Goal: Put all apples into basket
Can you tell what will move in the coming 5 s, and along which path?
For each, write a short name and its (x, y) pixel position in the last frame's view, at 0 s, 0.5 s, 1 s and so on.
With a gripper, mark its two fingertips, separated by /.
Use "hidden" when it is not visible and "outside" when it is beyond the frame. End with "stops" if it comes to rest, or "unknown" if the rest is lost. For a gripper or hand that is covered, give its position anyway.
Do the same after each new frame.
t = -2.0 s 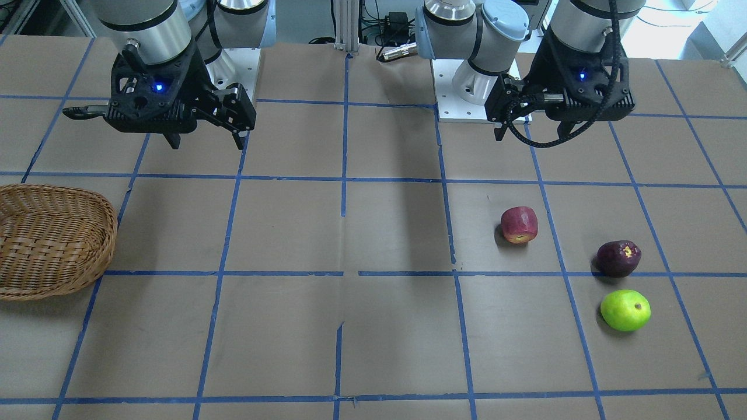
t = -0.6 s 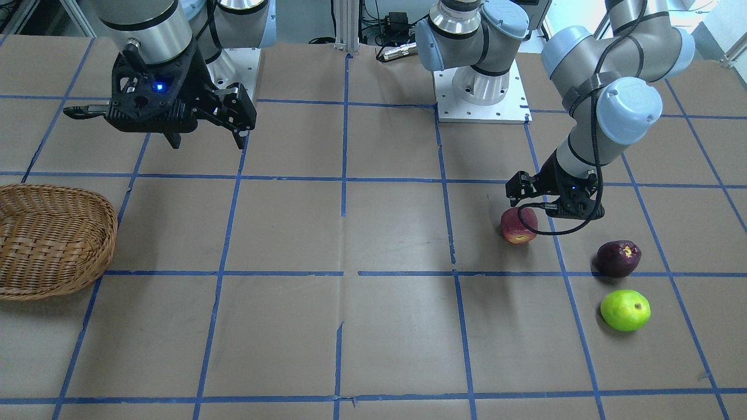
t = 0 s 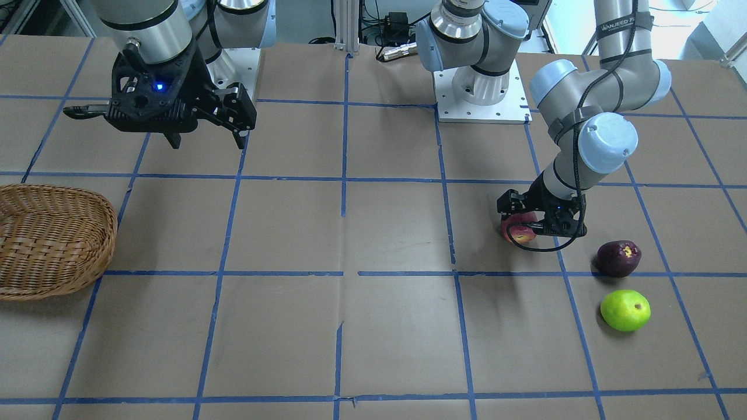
red apple: (519, 224) (511, 228) (503, 232) (406, 238) (341, 245) (334, 250) stops
robot's left gripper: (540, 221)/(502, 218) (535, 230)/(499, 228) (509, 234)/(480, 236) (411, 233)/(379, 238) (361, 241)/(328, 246) (359, 251)/(318, 257) (424, 255)/(382, 257) (564, 241)/(521, 244) (634, 239)/(594, 238) (643, 250)/(604, 248) (632, 259)/(595, 256)
robot's right gripper: (242, 146)/(183, 146) (242, 146)/(183, 146) (242, 146)/(183, 146) (242, 146)/(183, 146) (242, 146)/(183, 146) (242, 146)/(183, 146) (250, 159)/(192, 157) (314, 218)/(263, 221) (347, 257)/(304, 262) (347, 257)/(306, 264) (347, 246)/(308, 253)

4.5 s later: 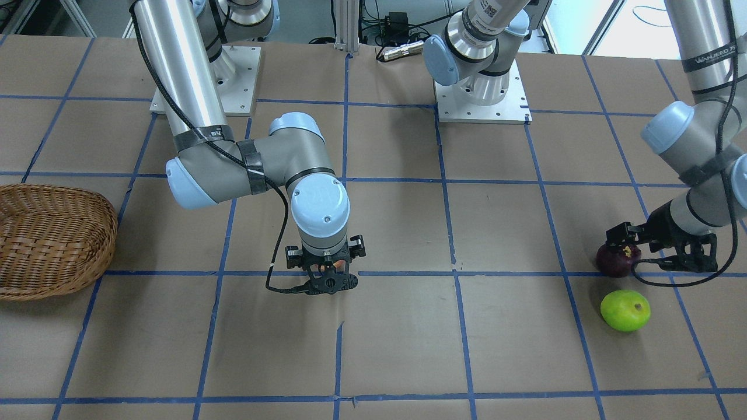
red apple: (331, 252) (330, 251) (329, 251) (241, 249) (116, 245) (5, 243) hidden hidden hidden hidden hidden
dark purple apple: (617, 258) (616, 255) (614, 252) (544, 257) (444, 267) (354, 276) (349, 277) (344, 279) stops
robot's left gripper: (644, 249)/(604, 247) (632, 258)/(595, 256) (626, 254)/(595, 252) (579, 249)/(549, 251) (446, 263)/(413, 268) (369, 269)/(335, 275) (368, 270)/(326, 275) (463, 279)/(419, 282) (590, 279)/(546, 276) (647, 295)/(603, 288) (654, 310)/(611, 303)
robot's right gripper: (347, 258)/(306, 264) (347, 247)/(307, 254) (347, 244)/(311, 251) (295, 257)/(256, 260) (149, 254)/(106, 256) (22, 237)/outside outside (2, 235)/outside outside (83, 247)/(25, 254) (232, 269)/(185, 261)

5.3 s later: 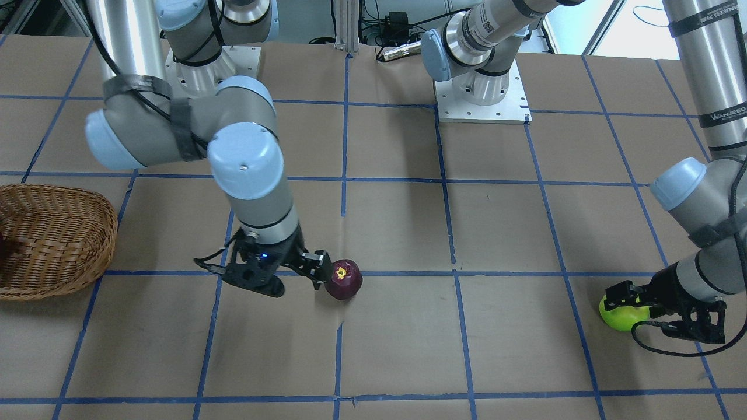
dark purple apple: (343, 279) (343, 279) (343, 279) (341, 279) (285, 282) (177, 286) (68, 270) (12, 256) (19, 250) stops
green apple: (624, 310) (622, 310) (615, 307) (588, 301) (502, 289) (408, 275) (362, 272) (340, 273) (340, 278) stops
robot's left gripper: (645, 314)/(604, 307) (636, 314)/(597, 307) (632, 313)/(596, 307) (603, 305)/(567, 302) (529, 288)/(493, 291) (422, 272)/(385, 281) (359, 255)/(322, 265) (358, 265)/(322, 275) (376, 276)/(333, 285) (452, 258)/(405, 263) (531, 180)/(477, 182)
robot's right gripper: (309, 282)/(264, 270) (356, 281)/(313, 271) (366, 281)/(324, 273) (363, 282)/(323, 275) (344, 281)/(307, 276) (208, 281)/(164, 282) (59, 267)/(13, 271) (34, 250)/outside (44, 241)/outside (75, 245)/(20, 251) (205, 268)/(154, 265)

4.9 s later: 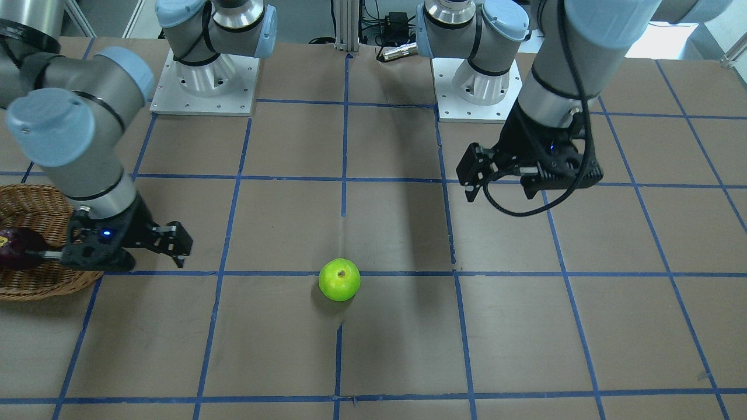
green apple: (340, 280) (340, 280) (340, 280) (339, 280) (338, 280) (338, 280) (324, 277) (272, 277) (179, 264) (86, 250) (45, 251)
robot's left gripper: (520, 201)/(467, 203) (548, 148)/(491, 151) (545, 142)/(489, 144) (548, 142)/(491, 144) (549, 143)/(492, 144) (548, 142)/(491, 143) (548, 148)/(492, 150) stops
robot's right gripper: (174, 262)/(122, 262) (303, 289)/(255, 283) (351, 287)/(307, 280) (356, 285)/(313, 279) (357, 286)/(315, 280) (357, 285)/(315, 281) (358, 284)/(318, 280) (290, 282)/(246, 278) (151, 266)/(103, 267) (71, 247)/(23, 252) (69, 243)/(20, 249)

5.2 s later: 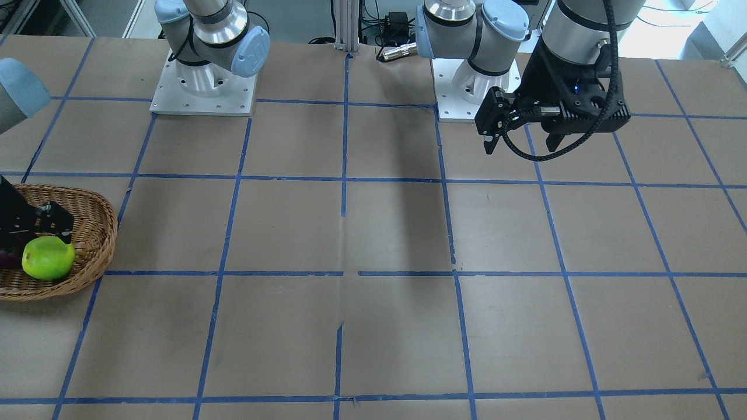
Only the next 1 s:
green apple: (48, 257) (59, 256) (69, 256)
robot's right gripper: (68, 240)/(16, 248) (72, 209)/(15, 215) (135, 162)/(74, 159)

